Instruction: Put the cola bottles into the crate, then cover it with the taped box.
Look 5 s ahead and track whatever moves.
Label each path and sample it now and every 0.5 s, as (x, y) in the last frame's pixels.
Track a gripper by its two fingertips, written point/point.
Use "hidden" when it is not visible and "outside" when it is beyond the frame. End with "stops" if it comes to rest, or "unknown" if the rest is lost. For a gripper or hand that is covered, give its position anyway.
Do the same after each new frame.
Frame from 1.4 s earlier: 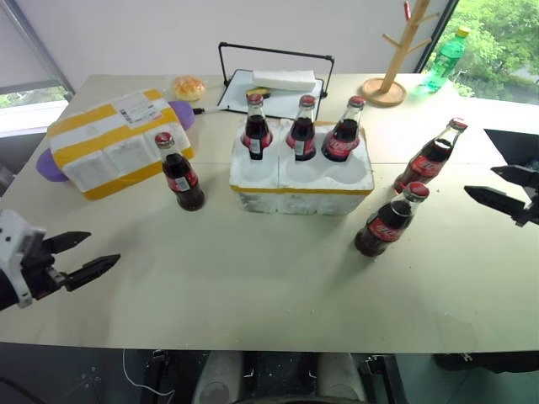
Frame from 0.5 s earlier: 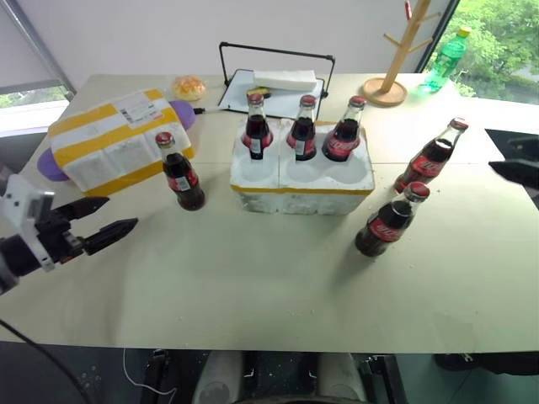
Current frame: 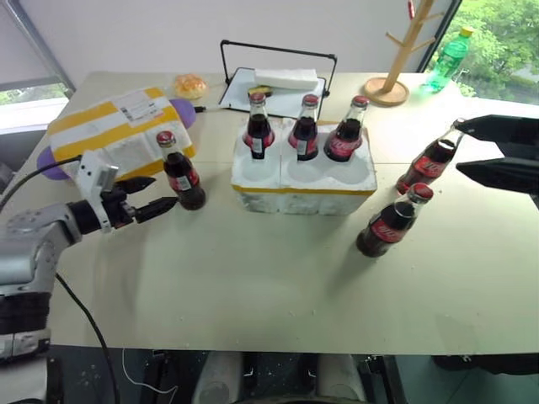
glass cola bottle: (181, 174) (181, 174) (182, 173) (182, 143) (234, 110) (254, 119) (257, 133) (258, 146) (259, 159) (265, 159) (265, 159)
white foam box with yellow tape: (119, 143) (119, 141) (119, 139) (119, 137) (119, 137) (119, 137) (119, 137) (119, 137) (119, 137) (128, 136) (126, 136)
left gripper: (156, 179)/(179, 199) (166, 176)/(188, 194) (177, 172)/(198, 189) (190, 141)/(210, 162) (245, 111)/(260, 135) (261, 118)/(275, 145) (250, 118)/(262, 148) (236, 116)/(244, 148) (221, 114)/(227, 147) (241, 174)/(237, 217) (253, 177)/(253, 220)
right gripper: (455, 125)/(456, 166) (442, 131)/(444, 173) (430, 137)/(433, 180) (418, 146)/(420, 188) (419, 154)/(413, 194) (425, 158)/(413, 196) (428, 156)/(414, 191) (429, 151)/(415, 184) (431, 147)/(415, 177) (466, 188)/(443, 209) (422, 225)/(397, 241)

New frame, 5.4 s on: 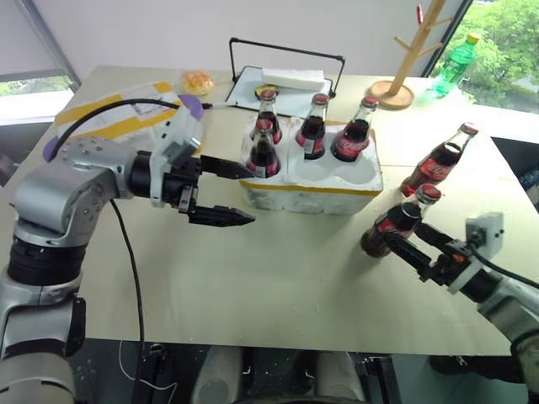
glass cola bottle: (263, 159) (262, 159) (261, 159) (259, 159) (257, 159) stops
glass cola bottle: (399, 223) (387, 169) (375, 116) (340, 121) (326, 137) (312, 153) (307, 160) stops
glass cola bottle: (439, 162) (437, 162) (436, 162) (435, 162) (432, 160) (430, 159) (430, 158) (430, 158) (431, 150) (406, 116) (371, 132)
white foam box with yellow tape: (126, 136) (124, 136) (122, 136) (120, 136) (117, 137) stops
left gripper: (255, 175)/(256, 219) (254, 173)/(257, 216) (254, 170)/(258, 213) (253, 166)/(259, 207) (257, 162)/(263, 204) (261, 158)/(267, 201) (266, 157)/(272, 199) (263, 155)/(270, 198) stops
right gripper: (408, 222)/(382, 236) (384, 172)/(359, 184) (361, 123)/(335, 133) (348, 129)/(321, 140) (385, 148)/(352, 157) (422, 167)/(384, 173) (447, 170)/(408, 174) (441, 158)/(409, 163) (432, 144)/(404, 151) (403, 113)/(375, 123) (368, 123)/(340, 139)

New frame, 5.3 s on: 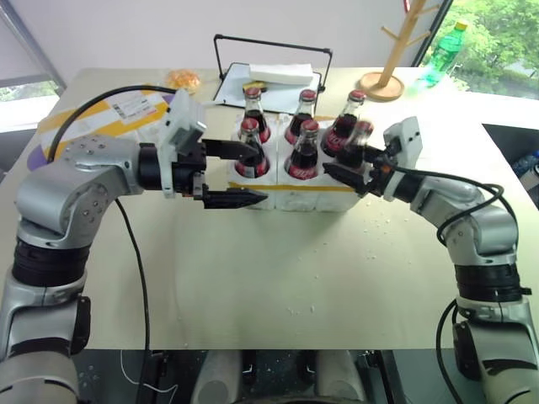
white foam box with yellow tape: (112, 139) (112, 139) (112, 139) (112, 139) (112, 139) (112, 139) (112, 139) (118, 153) (124, 167) (129, 170) (133, 167)
left gripper: (259, 151)/(269, 196) (170, 143)/(200, 182) outside (25, 157)/(36, 175) (40, 152)/(47, 173) (36, 147)/(43, 168) (35, 151)/(41, 167) (40, 170)/(45, 182) (46, 188)/(51, 198) (52, 191)/(56, 201) (57, 186)/(60, 196)
right gripper: (350, 145)/(323, 165) (408, 96)/(384, 120) (390, 79)/(382, 106) (388, 86)/(378, 114) (422, 82)/(408, 115) (426, 86)/(411, 115) (421, 80)/(407, 109) (407, 92)/(394, 120) (395, 112)/(387, 144) (390, 127)/(384, 161) (391, 124)/(384, 159)

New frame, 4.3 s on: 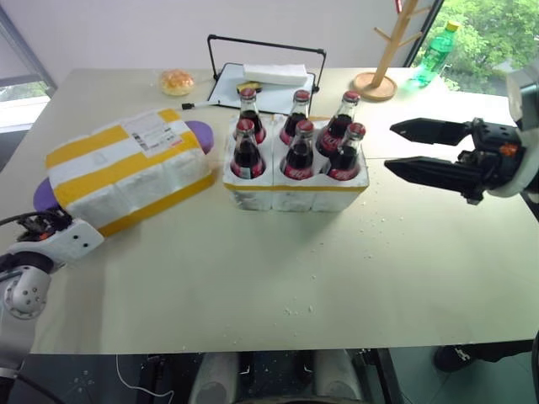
white foam box with yellow tape: (127, 172) (131, 169) (136, 165) (127, 143) (102, 90) (130, 26) (243, 38) (304, 78) (312, 113) (309, 126) (310, 128)
left gripper: (50, 194)/(54, 204) (55, 188)/(58, 198) (60, 182)/(63, 192) (49, 160)/(52, 170) (18, 108)/(19, 120) (16, 33)/(19, 44) (117, 24)/(121, 35) (190, 49)/(192, 60) (211, 78)/(213, 97) (178, 101)/(191, 151) (171, 138)/(185, 173)
right gripper: (389, 128)/(384, 162) (390, 125)/(384, 160) (392, 122)/(383, 157) (395, 122)/(385, 156) (398, 125)/(388, 158) (401, 128)/(390, 160) (410, 136)/(396, 167) (416, 138)/(399, 167) (418, 136)/(400, 164) (422, 138)/(405, 164) (428, 140)/(410, 165)

